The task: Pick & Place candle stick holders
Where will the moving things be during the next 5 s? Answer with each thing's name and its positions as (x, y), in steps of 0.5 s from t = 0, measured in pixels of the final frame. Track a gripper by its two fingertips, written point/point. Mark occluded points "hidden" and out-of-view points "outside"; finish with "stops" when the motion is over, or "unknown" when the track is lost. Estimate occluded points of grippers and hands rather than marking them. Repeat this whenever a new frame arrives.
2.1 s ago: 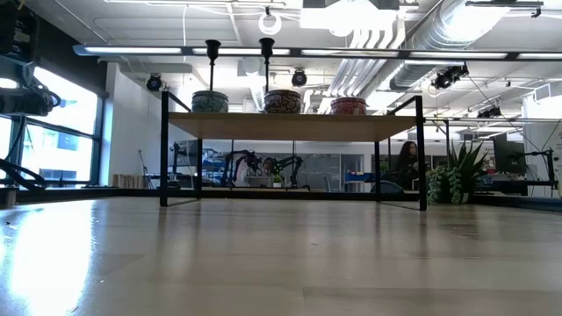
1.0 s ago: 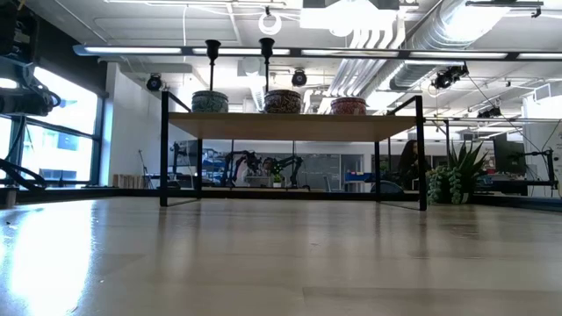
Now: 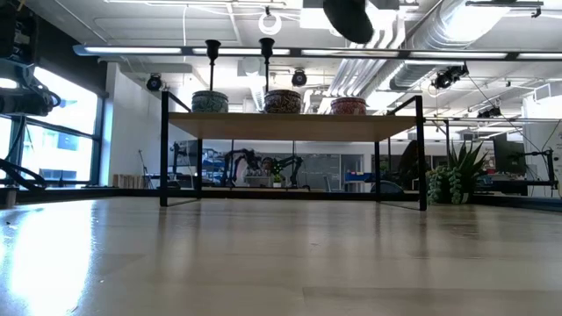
black candlestick holder: (350, 14) (340, 37) (338, 50) (337, 63) (335, 73) (337, 74) (344, 81) (310, 75) (322, 79) stops
robot's left gripper: outside outside (57, 7)/outside (84, 25)/outside (100, 38)/outside (103, 48)/(20, 9) (101, 54)/(16, 14) (102, 54)/(17, 14) (101, 59)/(17, 20) (107, 79)/(29, 42) (141, 78)/(96, 41)
robot's right gripper: outside outside (369, 29)/(374, 33) (352, 40)/(357, 45) (350, 44)/(355, 49) (352, 51)/(357, 56) (354, 58)/(360, 63) (348, 46)/(357, 54) (349, 44)/(358, 52) outside outside

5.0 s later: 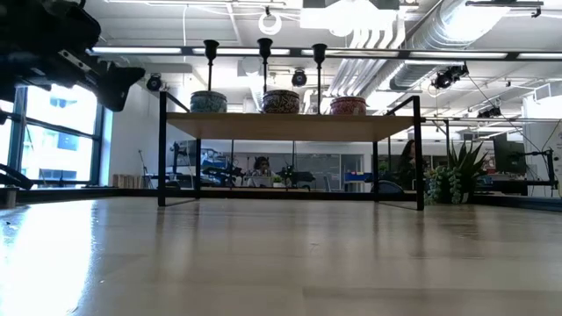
robot's left gripper: (141, 78)/(96, 41) (135, 68)/(89, 30) (141, 76)/(103, 41) (151, 94)/(132, 61) (153, 94)/(136, 71) stops
robot's right gripper: outside outside (453, 28)/(440, 42) (444, 51)/(434, 62) (443, 53)/(434, 64) (443, 53)/(434, 64) (443, 53)/(434, 64) (443, 53)/(434, 64) (440, 57)/(432, 66) (440, 53)/(432, 64) (437, 43)/(431, 60)

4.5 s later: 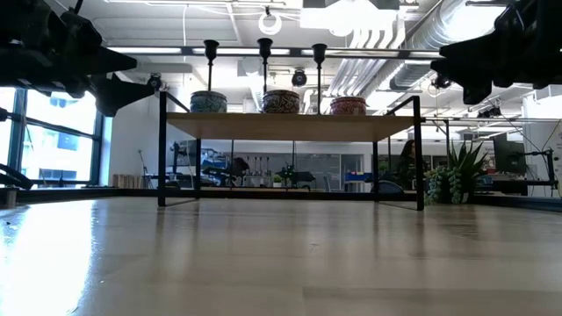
robot's left gripper: (153, 95)/(136, 71) (153, 94)/(136, 71) (153, 94)/(136, 71) (153, 94)/(136, 71) (153, 94)/(136, 71) (153, 94)/(136, 71) (153, 94)/(136, 71) (153, 95)/(137, 71) (153, 95)/(137, 72) (153, 96)/(137, 73) (149, 92)/(141, 81)
robot's right gripper: (440, 53)/(432, 64) (437, 43)/(431, 60) (437, 39)/(431, 56) (436, 44)/(432, 54) (433, 66)/(432, 66) stops

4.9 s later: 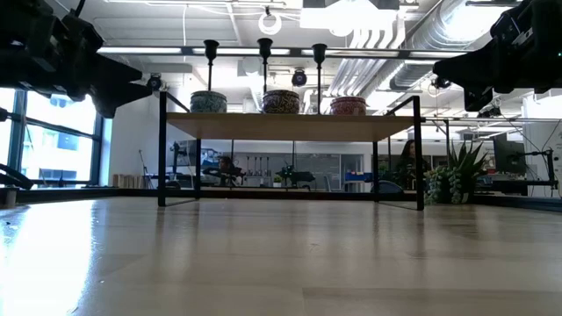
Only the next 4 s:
robot's left gripper: (151, 94)/(140, 78) (145, 87)/(144, 86) (145, 87)/(145, 87) (146, 81)/(146, 81) stops

